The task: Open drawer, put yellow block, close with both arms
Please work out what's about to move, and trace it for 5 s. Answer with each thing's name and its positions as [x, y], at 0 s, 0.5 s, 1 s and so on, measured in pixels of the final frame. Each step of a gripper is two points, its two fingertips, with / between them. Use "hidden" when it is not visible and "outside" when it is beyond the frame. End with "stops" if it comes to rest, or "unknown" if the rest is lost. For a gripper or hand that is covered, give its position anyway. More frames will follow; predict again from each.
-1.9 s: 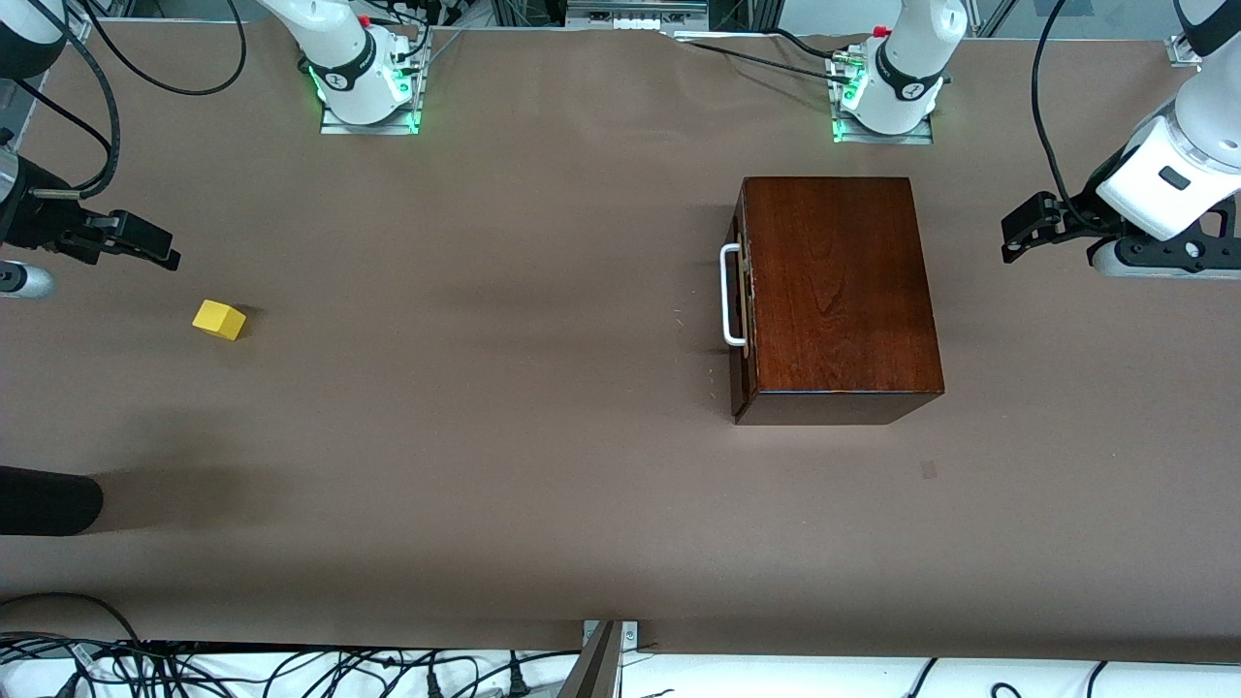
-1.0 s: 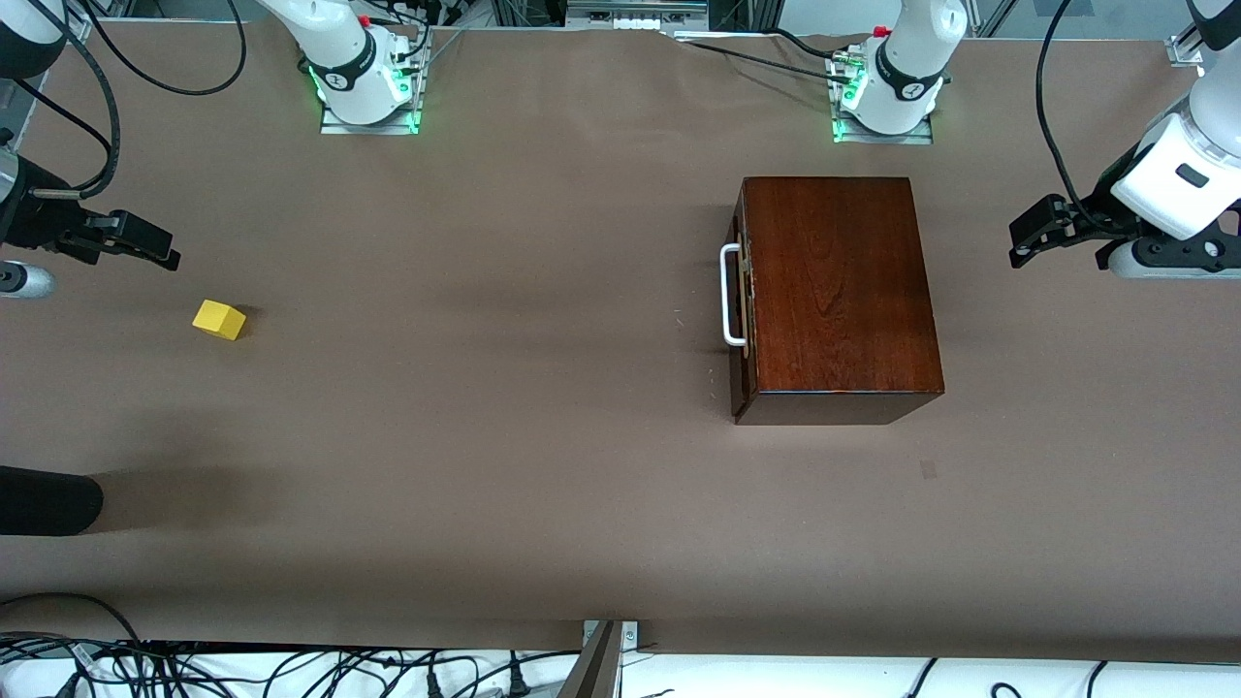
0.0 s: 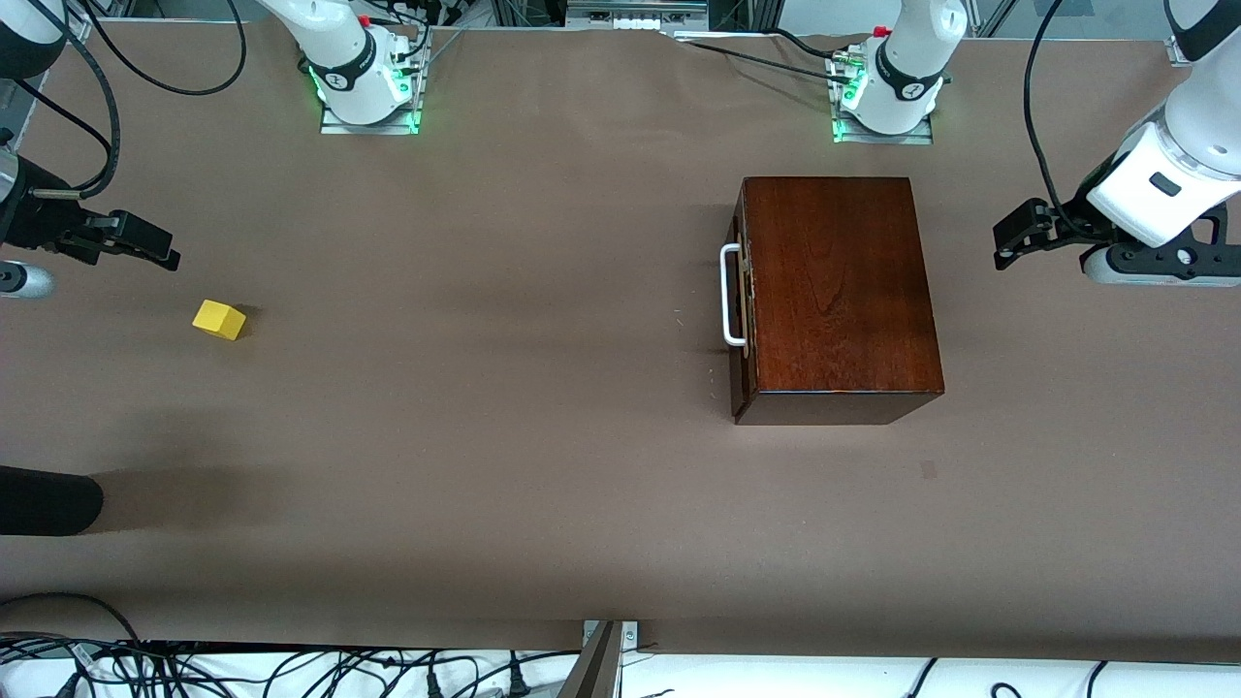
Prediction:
robot's left gripper: [1001, 263]/[1081, 265] [990, 258]/[1070, 262] [990, 257]/[1070, 261] [972, 253]/[1052, 259] [858, 241]/[931, 248] [764, 236]/[830, 246] [689, 215]/[749, 220] [670, 255]/[726, 251] [671, 269]/[725, 263] [674, 281]/[728, 274] [673, 288]/[726, 281]

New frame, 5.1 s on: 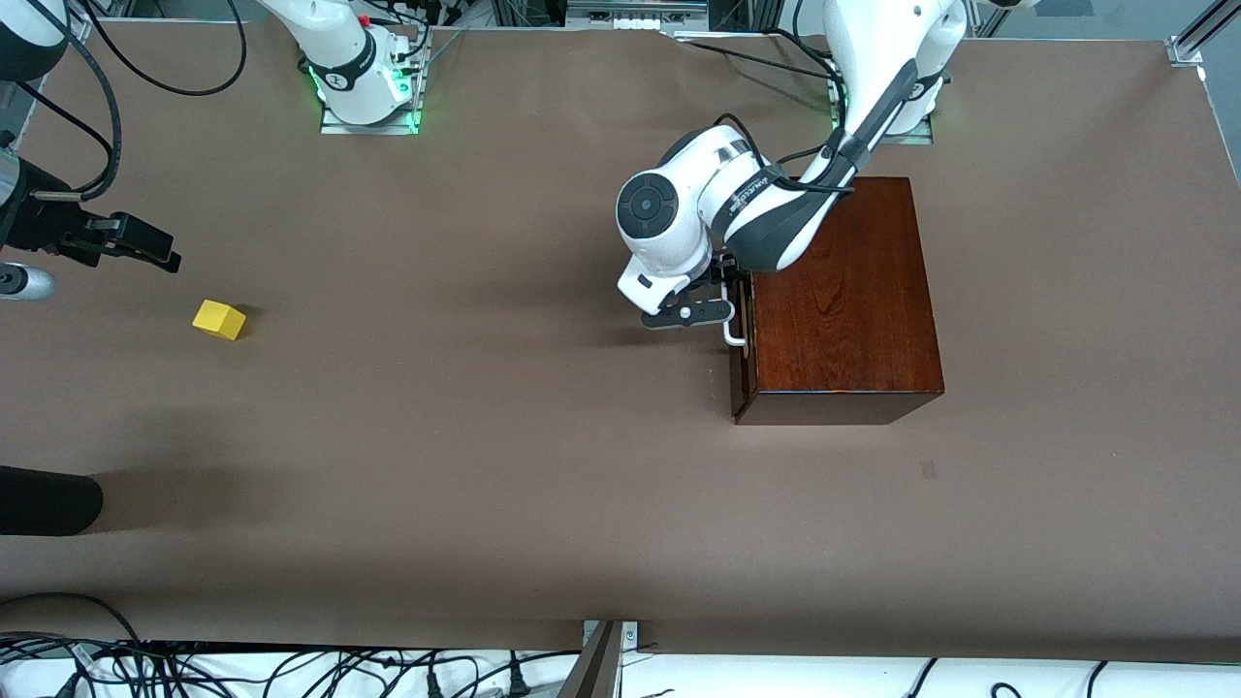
wooden drawer with white handle: [814, 297] [809, 297] [778, 297] [757, 297] [745, 297] stops
robot's left gripper: [673, 288]/[726, 281] [668, 291]/[721, 283] [638, 284]/[690, 277] [617, 277]/[668, 270] [603, 275]/[654, 268] [597, 272]/[649, 267] [604, 262]/[657, 257] [605, 234]/[664, 228] [705, 266]/[775, 252] [906, 292]/[985, 286] [1012, 280]/[1089, 277]
robot's right gripper: [100, 259]/[173, 265] [100, 260]/[173, 266] [100, 260]/[173, 266] [101, 260]/[174, 266] [101, 260]/[174, 266] [100, 260]/[174, 266] [86, 265]/[159, 272] [27, 310]/[100, 319] [21, 294]/[86, 309] [102, 269]/[155, 282] [163, 297]/[211, 309]

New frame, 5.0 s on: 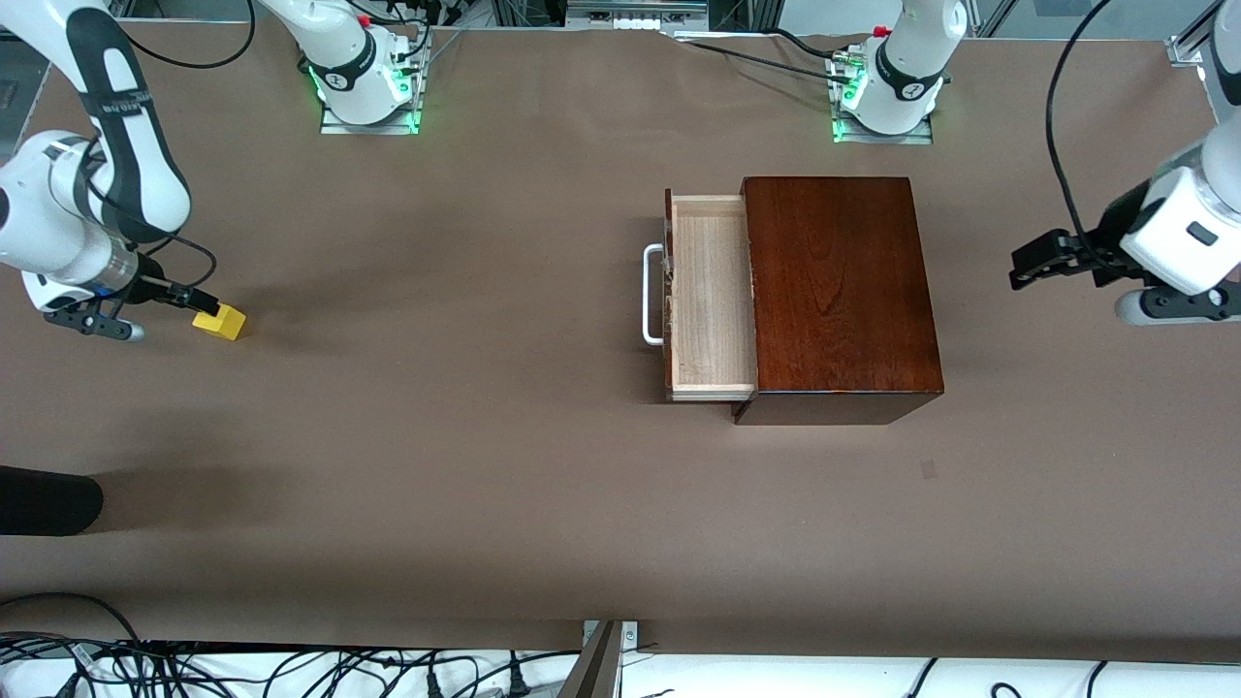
yellow block: [219, 320] [219, 320] [221, 322] [190, 323] [182, 295] [383, 257] [563, 232] [655, 218] [704, 229] [698, 246] [696, 252]
robot's left gripper: [1016, 282]/[1093, 278] [1021, 287]/[1097, 283] [1033, 289]/[1109, 284] stops
robot's right gripper: [164, 298]/[213, 311] [192, 316]/[237, 329] [207, 321]/[238, 330] [168, 321]/[197, 328] [165, 293]/[200, 305] [360, 254]/[391, 278] [549, 215]/[568, 245] [650, 201]/[656, 233] [701, 214]/[703, 245] [692, 236]/[694, 265] [700, 219]/[703, 270]

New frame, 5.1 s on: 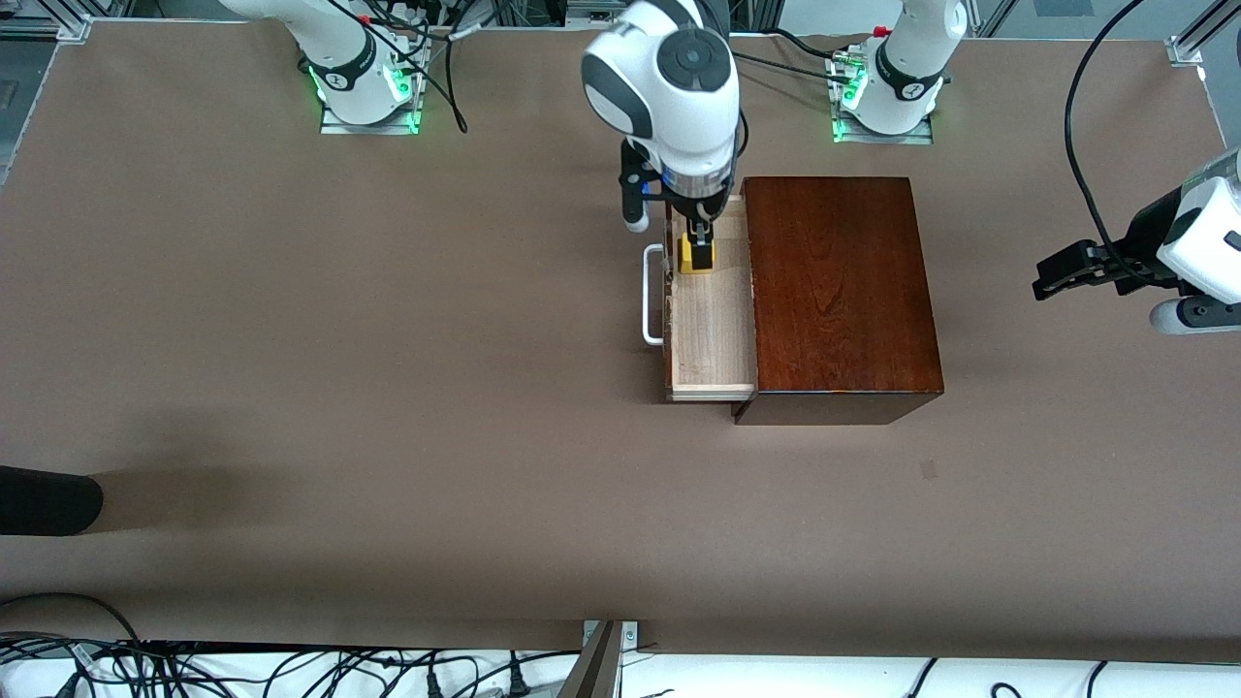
robot's left gripper: [1039, 292]/[1115, 287] [1039, 292]/[1116, 287] [1039, 292]/[1116, 287] [1039, 292]/[1116, 287] [1039, 292]/[1116, 287] [1039, 292]/[1116, 287] [1039, 292]/[1116, 287] [1043, 293]/[1119, 288] [1043, 293]/[1120, 288] [1038, 296]/[1113, 291] [965, 293]/[1032, 275]
robot's right gripper: [697, 210]/[700, 263] [563, 191]/[589, 251] [330, 200]/[381, 249] [184, 212]/[250, 245] [112, 232]/[184, 244] [92, 241]/[168, 245] stops

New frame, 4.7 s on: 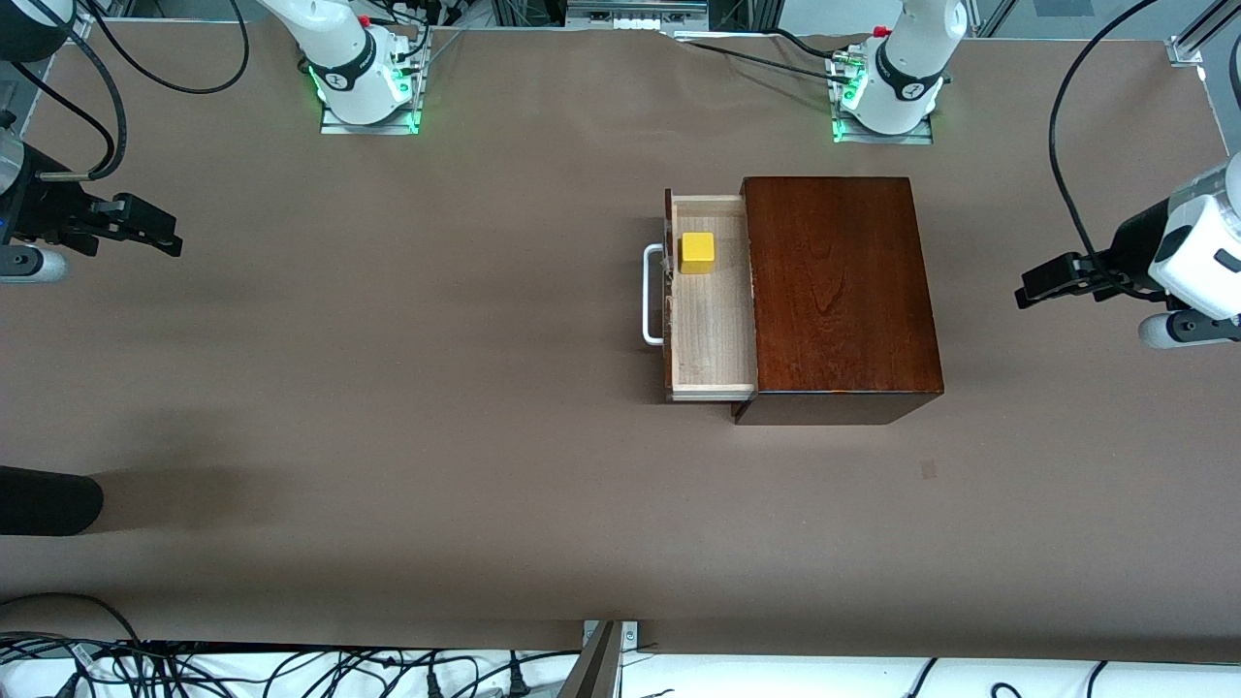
wooden drawer with white handle: [735, 297] [735, 297] [735, 297] [735, 297] [735, 297] [735, 297] [738, 297] [746, 297] [765, 297] [800, 297] [814, 297]
robot's left gripper: [1020, 300]/[1091, 292] [883, 275]/[945, 246] [710, 232]/[761, 188] [623, 265]/[659, 217] [603, 301]/[628, 256] [612, 290]/[616, 281] [635, 307]/[635, 307] [640, 311]/[640, 311] [659, 310]/[659, 309] [699, 319]/[700, 318] [714, 323]/[714, 323]

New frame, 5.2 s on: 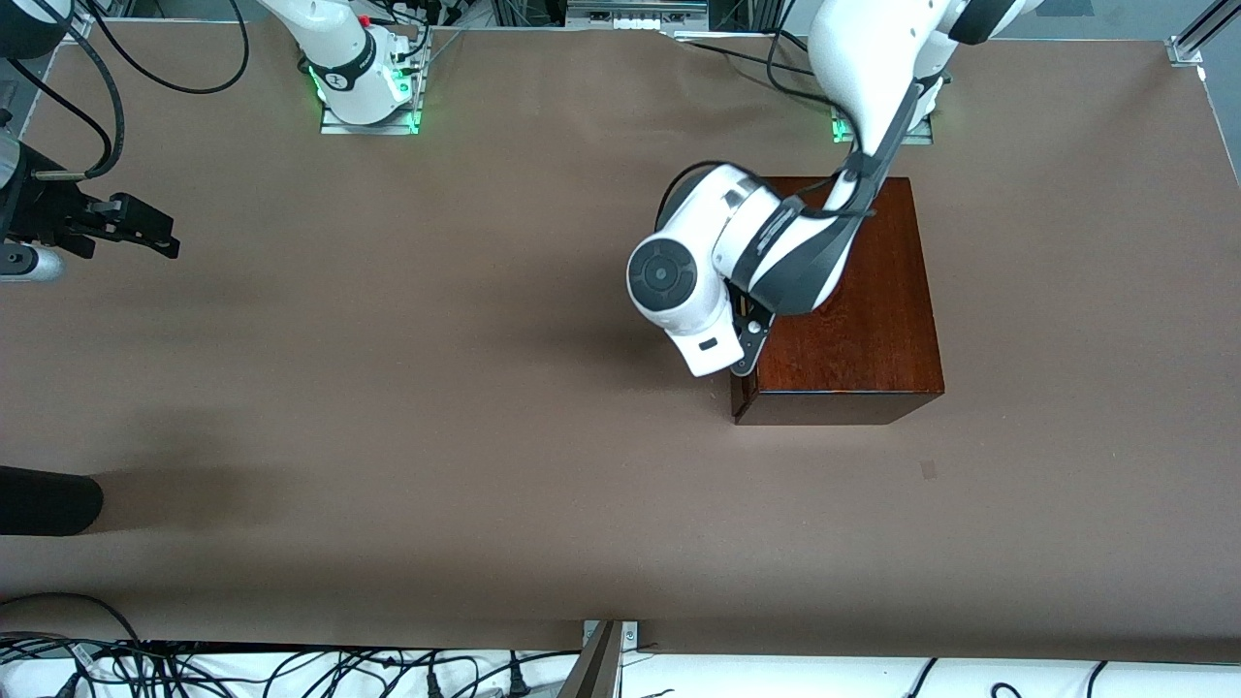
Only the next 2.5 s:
robot's left gripper: [713, 323]/[714, 321] [717, 330]/[736, 287] [821, 289]/[888, 247] [970, 279]/[1054, 260] [1017, 301]/[1099, 302] [1009, 251]/[1088, 254]

